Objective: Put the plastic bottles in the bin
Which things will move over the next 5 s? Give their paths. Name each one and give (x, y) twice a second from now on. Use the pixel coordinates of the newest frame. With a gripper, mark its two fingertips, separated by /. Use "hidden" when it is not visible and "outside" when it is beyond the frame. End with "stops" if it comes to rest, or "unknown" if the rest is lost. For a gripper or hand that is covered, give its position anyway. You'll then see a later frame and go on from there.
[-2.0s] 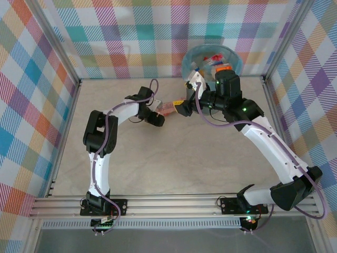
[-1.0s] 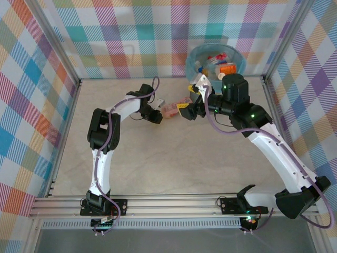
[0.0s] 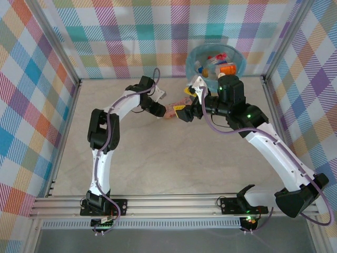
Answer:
pink plastic bottle: (176, 108) (176, 107) (174, 109) (164, 103) (157, 90) (150, 80) (146, 81) (146, 84) (148, 86) (149, 88) hidden
robot's left gripper: (155, 110)/(163, 114) (159, 116)/(165, 120) (159, 121)/(163, 122) (149, 118)/(153, 120) (142, 106)/(146, 109) (146, 106)/(150, 109) (140, 107)/(144, 110) (138, 106)/(143, 109) (140, 105)/(145, 109) (143, 111)/(147, 115) (129, 104)/(143, 116)
robot's right gripper: (174, 108)/(184, 92) (174, 110)/(183, 95) (173, 111)/(182, 96) (172, 109)/(181, 93) (168, 92)/(181, 81) (156, 73)/(167, 67) (153, 72)/(164, 68) (153, 75)/(165, 72) (151, 75)/(163, 71) (144, 77)/(150, 73) (152, 65)/(160, 59)

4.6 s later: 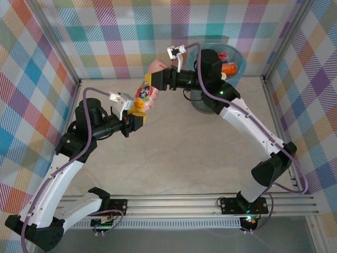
pink plastic bottle: (149, 88) hidden hidden hidden hidden (208, 50) (208, 51) (210, 53) (210, 55) stops
robot's left gripper: (142, 111)/(146, 115) (122, 103)/(139, 115) (111, 106)/(132, 116) (109, 107)/(131, 115) (110, 107)/(131, 115) (109, 108)/(131, 116) (107, 112)/(129, 118) (105, 112)/(127, 117) stops
robot's right gripper: (145, 77)/(151, 73) (158, 55)/(168, 49) (185, 33)/(199, 28) (189, 33)/(202, 27) (196, 40)/(209, 36) (202, 51)/(215, 49) (203, 57)/(216, 56) (203, 54)/(220, 55) (209, 43)/(225, 44) (203, 47)/(215, 47) (203, 49)/(215, 49)

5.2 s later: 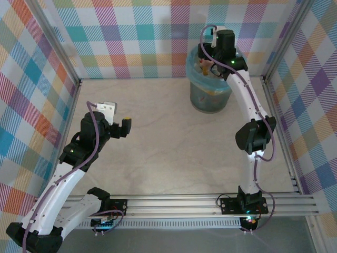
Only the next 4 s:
robot's left gripper: (104, 114)/(126, 118) (104, 114)/(126, 118) (105, 114)/(127, 118) (109, 115)/(130, 120) (110, 116)/(131, 121) (110, 116)/(131, 121) (107, 116)/(129, 120) (103, 113)/(125, 110) (100, 124)/(120, 120)
robot's right gripper: (201, 48)/(215, 48) (200, 41)/(215, 41) (200, 41)/(216, 40) (202, 44)/(217, 42) (204, 45)/(218, 43) (201, 44)/(217, 43) (194, 46)/(214, 45) (213, 75)/(235, 75) (217, 132)/(236, 131)

